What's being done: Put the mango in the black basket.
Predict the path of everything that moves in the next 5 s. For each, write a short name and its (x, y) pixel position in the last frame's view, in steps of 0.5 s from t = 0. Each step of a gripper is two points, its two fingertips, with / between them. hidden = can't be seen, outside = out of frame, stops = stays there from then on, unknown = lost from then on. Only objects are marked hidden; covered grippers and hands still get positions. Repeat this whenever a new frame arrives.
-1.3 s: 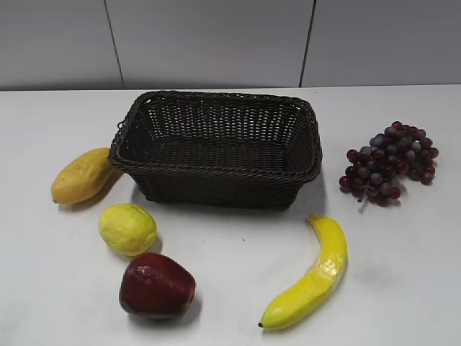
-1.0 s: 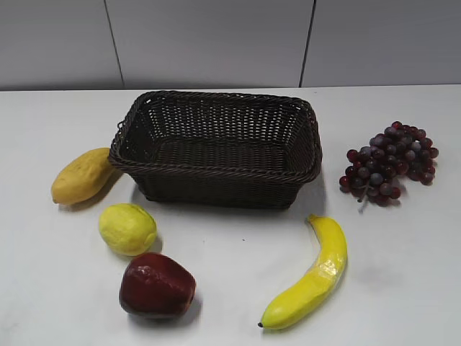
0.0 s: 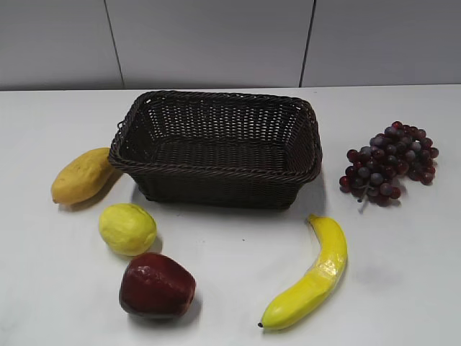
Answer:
orange-yellow mango: (84, 176) (84, 176) (84, 176) (84, 176) (84, 176) (84, 176) (84, 176) (68, 150) (86, 105) (163, 101) (215, 128)
robot's left gripper: outside outside outside outside outside/(23, 161) (56, 149)/(76, 171) (79, 165)/(98, 183) (77, 163)/(94, 182) (24, 84)/(37, 116) (149, 47)/(143, 89) (211, 117)/(202, 152)

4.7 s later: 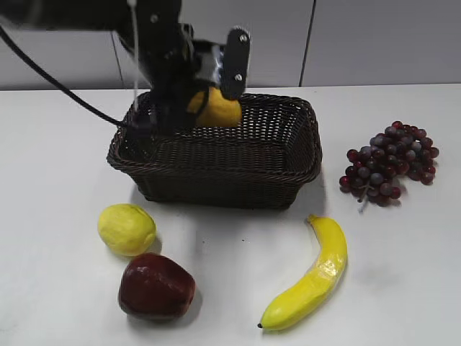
orange-yellow mango: (203, 110) (217, 138) (197, 154) (176, 155) stops
robot's left gripper: (184, 67)/(176, 106) (214, 117)/(206, 154) (212, 98)/(210, 140) (64, 96)/(91, 121) outside/(27, 130) outside outside outside outside stops

